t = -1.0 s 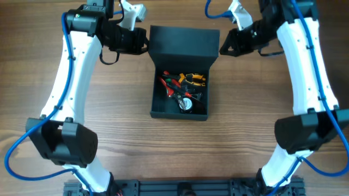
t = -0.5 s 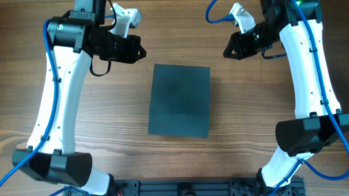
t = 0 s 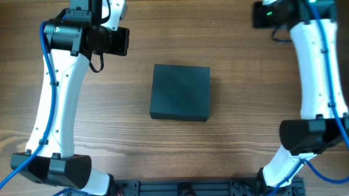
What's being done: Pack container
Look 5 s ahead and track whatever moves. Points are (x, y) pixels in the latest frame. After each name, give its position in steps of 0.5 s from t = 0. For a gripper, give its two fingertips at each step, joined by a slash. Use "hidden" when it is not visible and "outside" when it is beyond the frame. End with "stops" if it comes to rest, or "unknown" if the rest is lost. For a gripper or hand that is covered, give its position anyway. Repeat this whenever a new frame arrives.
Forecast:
robot's left gripper: (124, 41)/(124, 41) (121, 42)/(121, 42) (121, 42)/(121, 42) (124, 69)/(124, 69) (119, 77)/(119, 77) (107, 91)/(110, 91) (91, 89)/(123, 93) stops
robot's right gripper: (267, 14)/(270, 14) (328, 29)/(329, 30) (308, 41)/(309, 42) (253, 49)/(255, 49) (257, 67)/(261, 67) (253, 92)/(263, 92) (244, 88)/(273, 88) (243, 88)/(272, 89) (255, 82)/(288, 82) (256, 86)/(288, 84) (246, 100)/(275, 98)

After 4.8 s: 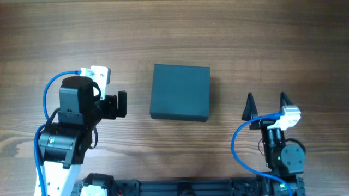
robot's left gripper: (92, 89)/(124, 93) (92, 89)/(124, 93) (92, 89)/(124, 93) (92, 91)/(124, 94) (97, 101)/(129, 108) (84, 101)/(116, 103) (95, 110)/(124, 113) (100, 110)/(129, 114) stops
robot's right gripper: (250, 95)/(280, 94) (242, 102)/(270, 99) stops

